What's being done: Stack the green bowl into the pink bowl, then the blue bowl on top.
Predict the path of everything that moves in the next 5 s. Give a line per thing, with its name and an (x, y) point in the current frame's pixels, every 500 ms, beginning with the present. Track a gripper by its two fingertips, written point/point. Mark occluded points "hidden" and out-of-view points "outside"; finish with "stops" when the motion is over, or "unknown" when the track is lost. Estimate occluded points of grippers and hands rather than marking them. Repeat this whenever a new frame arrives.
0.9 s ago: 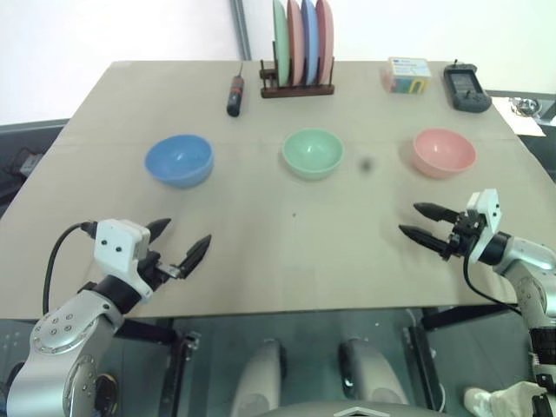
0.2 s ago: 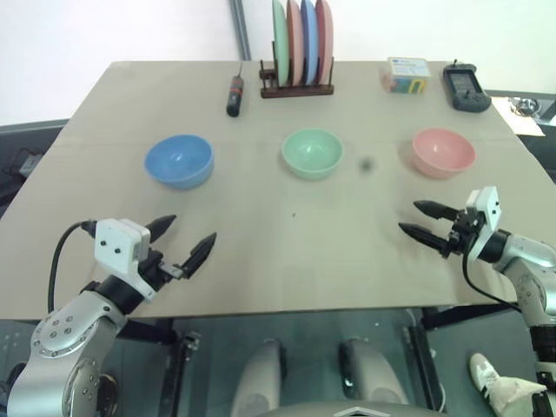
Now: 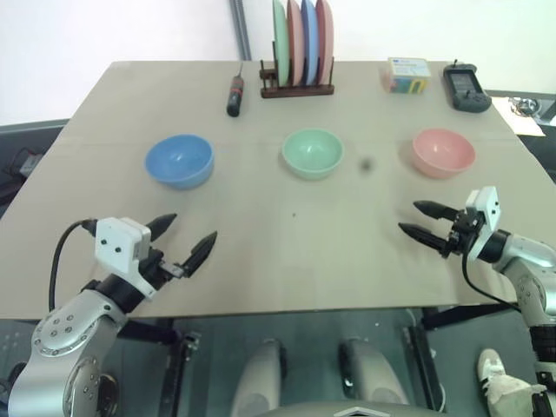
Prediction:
pink bowl: (443, 153) (443, 153) (443, 153) (390, 165) (336, 176) (324, 204) (323, 208) (323, 208) (318, 215) (321, 219) (321, 219)
green bowl: (312, 154) (312, 154) (312, 154) (308, 152) (303, 150) (303, 150) (303, 150) (303, 150) (312, 140) (291, 127) (314, 202)
left gripper: (177, 214)/(217, 231) (221, 201)/(255, 227) (243, 203)/(270, 232) (241, 202)/(268, 231) (239, 202)/(265, 230) (238, 194)/(263, 223) (212, 189)/(244, 211) (179, 193)/(217, 211) (173, 199)/(214, 216) (180, 189)/(219, 209) (202, 179)/(234, 202)
right gripper: (413, 202)/(398, 223) (436, 155)/(414, 176) (432, 162)/(414, 182) (384, 183)/(374, 199) (336, 203)/(334, 215) (319, 205)/(325, 243) (301, 152)/(296, 190) (299, 155)/(288, 176) (297, 153)/(289, 162) (295, 154)/(290, 167) (308, 200)/(316, 225)

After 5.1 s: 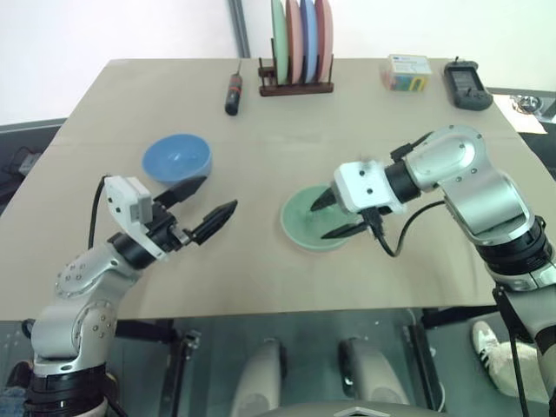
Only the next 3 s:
blue bowl: (179, 161) (179, 161) (179, 161) (199, 141) (272, 102) (331, 200) (323, 207)
left gripper: (207, 176)/(237, 201) (189, 164)/(224, 184) (178, 162)/(203, 179) (215, 153)/(225, 161) (281, 127)/(291, 136) (341, 210)/(338, 227) (268, 165)/(280, 198)
right gripper: (310, 209)/(321, 237) (352, 154)/(348, 184) (395, 135)/(386, 162) (396, 134)/(386, 161) (394, 137)/(384, 163) (393, 133)/(383, 160) (413, 170)/(403, 191)

